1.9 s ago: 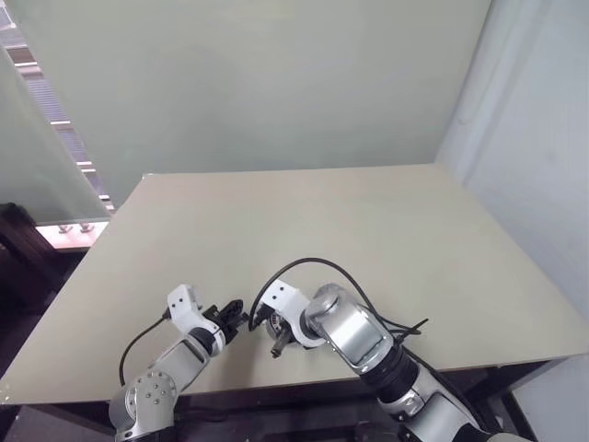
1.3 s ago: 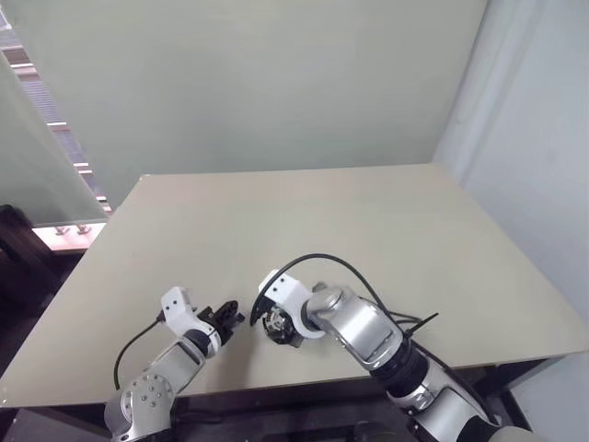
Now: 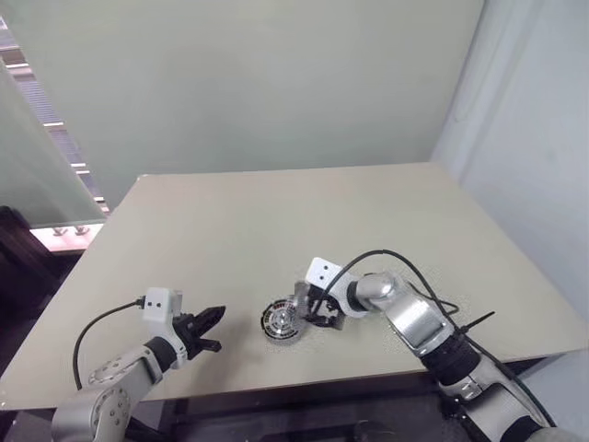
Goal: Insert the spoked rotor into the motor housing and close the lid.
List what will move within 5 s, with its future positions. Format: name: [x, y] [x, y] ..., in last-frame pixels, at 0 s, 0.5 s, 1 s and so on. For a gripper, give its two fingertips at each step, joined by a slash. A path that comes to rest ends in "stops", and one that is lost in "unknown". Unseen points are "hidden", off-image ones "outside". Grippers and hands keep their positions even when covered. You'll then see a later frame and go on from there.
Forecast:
left gripper: [225, 307]/[221, 313] [227, 307]/[223, 313] [229, 307]/[224, 312] [232, 303]/[227, 310] [232, 304]/[228, 310] [233, 302]/[229, 308] [235, 302]/[231, 308] [238, 305]/[234, 312] [240, 308]/[236, 315] [242, 307]/[237, 314] [246, 305]/[241, 312]
right gripper: [304, 317]/[310, 295] [282, 323]/[294, 298] [283, 280]/[307, 265] [284, 304]/[307, 287] [276, 317]/[301, 296] [279, 317]/[302, 298] [273, 323]/[290, 302] [271, 326]/[281, 306] stops

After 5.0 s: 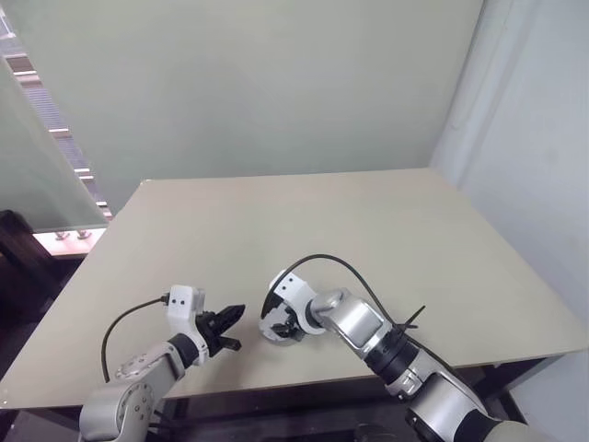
left gripper: [246, 305]/[241, 312] [255, 309]/[251, 317] [267, 312]/[263, 319] stops
right gripper: [271, 327]/[281, 306] [273, 327]/[283, 306] [275, 327]/[284, 306] [278, 325]/[288, 303] [287, 317]/[298, 302] [304, 300]/[316, 303] [298, 301]/[319, 316] [287, 316]/[307, 332] [287, 313]/[308, 328] [285, 312]/[306, 326] [284, 311]/[301, 323]

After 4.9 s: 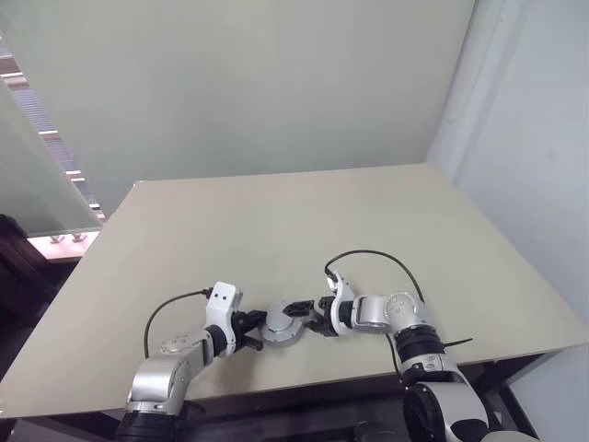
round grey motor housing with hinged lid: [282, 323] [278, 320] [277, 320] [276, 320] [276, 320] [278, 318] [277, 314] [272, 304] [265, 299] stops
left gripper: [267, 313]/[263, 320] [261, 316]/[258, 322] [252, 314]/[262, 317] [236, 308]/[254, 304] [238, 307]/[246, 300] [242, 307]/[246, 299] [244, 308]/[248, 299] [251, 310]/[255, 296] [255, 303]/[260, 285] stops
right gripper: [283, 311]/[302, 324] [289, 310]/[296, 318] [288, 310]/[296, 318] [288, 310]/[295, 318] [289, 311]/[296, 318] [291, 308]/[298, 316] [290, 305]/[297, 313] [287, 295]/[292, 303] [281, 290]/[286, 299] [278, 292]/[285, 301] [270, 294]/[277, 302]

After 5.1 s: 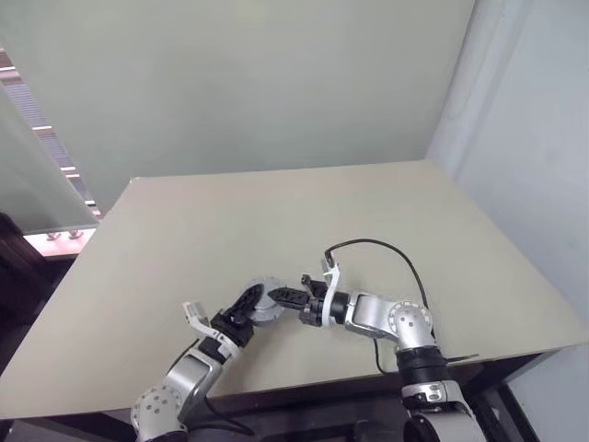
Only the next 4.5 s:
round grey motor housing with hinged lid: [263, 300] [248, 295] [230, 293] [202, 292] [189, 300] [185, 306] [183, 310] hidden hidden hidden
left gripper: [257, 303]/[262, 285] [240, 297]/[244, 278] [222, 296]/[227, 277] [197, 294]/[204, 276] [180, 300]/[188, 286] [169, 305]/[179, 292] [160, 306]/[176, 294] [185, 291]/[208, 288] [210, 276]/[240, 282] [220, 272]/[253, 281]
right gripper: [268, 294]/[275, 302] [266, 275]/[273, 285] [262, 298]/[285, 284] [263, 305]/[285, 280] [265, 308]/[287, 281] [266, 311]/[287, 283] [272, 309]/[293, 282] [292, 291]/[316, 271] [311, 272]/[338, 259] [320, 266]/[348, 255]

